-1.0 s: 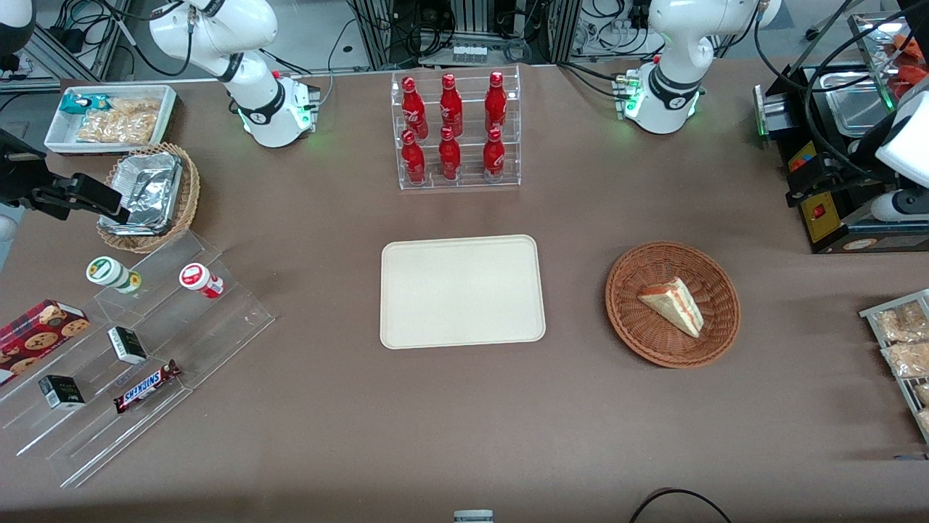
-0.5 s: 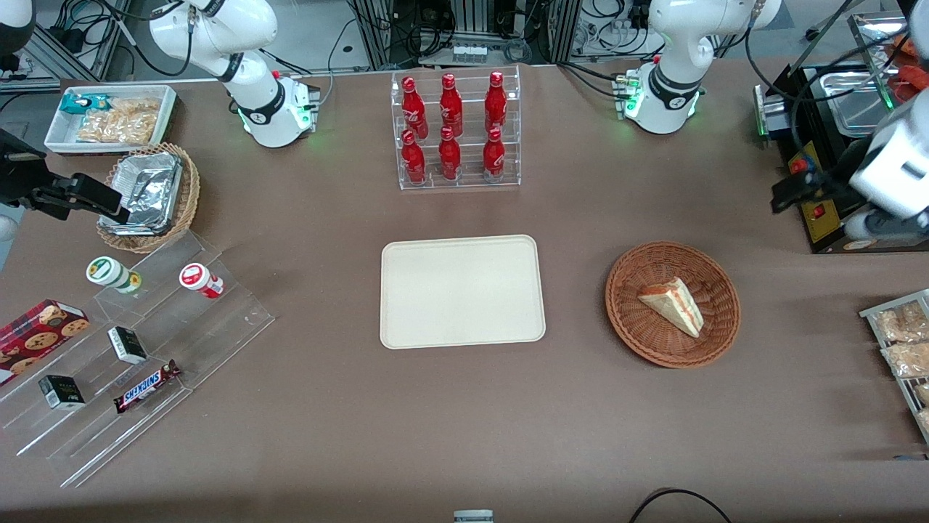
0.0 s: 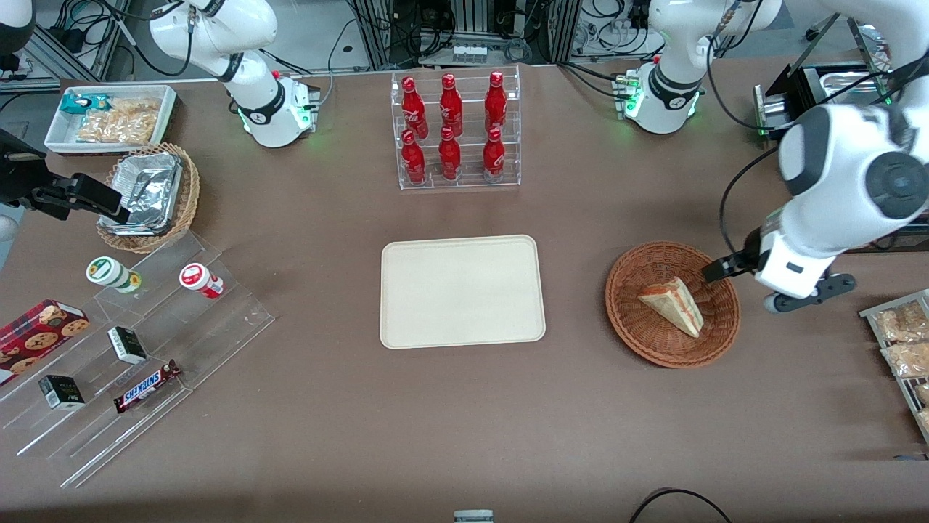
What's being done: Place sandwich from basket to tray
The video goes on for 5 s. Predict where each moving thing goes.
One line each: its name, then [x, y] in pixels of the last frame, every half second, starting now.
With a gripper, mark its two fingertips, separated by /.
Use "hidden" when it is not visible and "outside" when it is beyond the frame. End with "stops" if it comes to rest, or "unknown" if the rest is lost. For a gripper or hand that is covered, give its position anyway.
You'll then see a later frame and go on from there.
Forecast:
triangular sandwich: [674, 305] [674, 305] [674, 305] [674, 305] [674, 296] [637, 292] [550, 299] [508, 292] [467, 285] stops
gripper: [709, 278]/[752, 263] [682, 298]/[707, 268] [663, 301]/[684, 271] [660, 306]/[675, 285] [675, 294]/[681, 286] [631, 273]/[637, 268] [528, 282]/[534, 279] [476, 278]/[482, 277] [464, 266]/[470, 265] [454, 264]/[472, 262] [458, 261]/[500, 253]

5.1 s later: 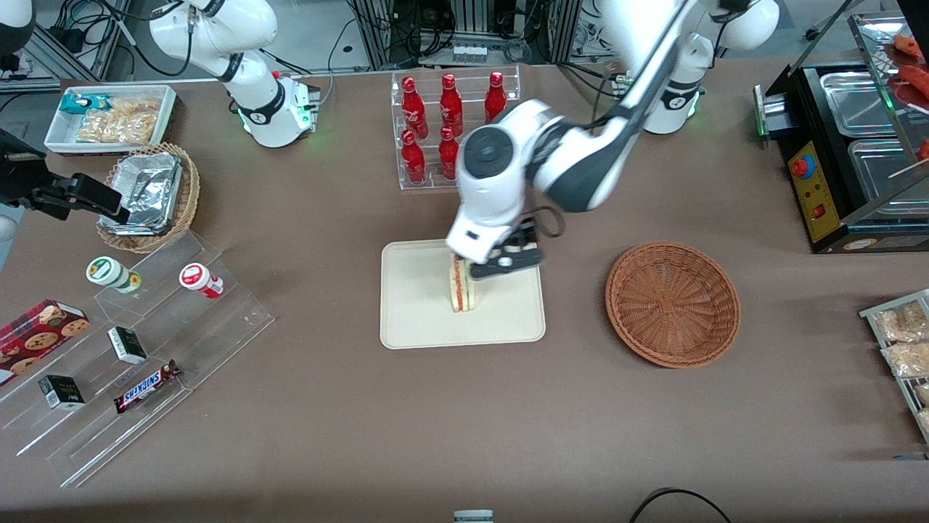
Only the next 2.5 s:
gripper: [476, 261]/[519, 250] [599, 256]/[646, 234] [708, 222]/[762, 207] [773, 207]/[830, 197] [775, 208]/[832, 201] [779, 223]/[839, 221]

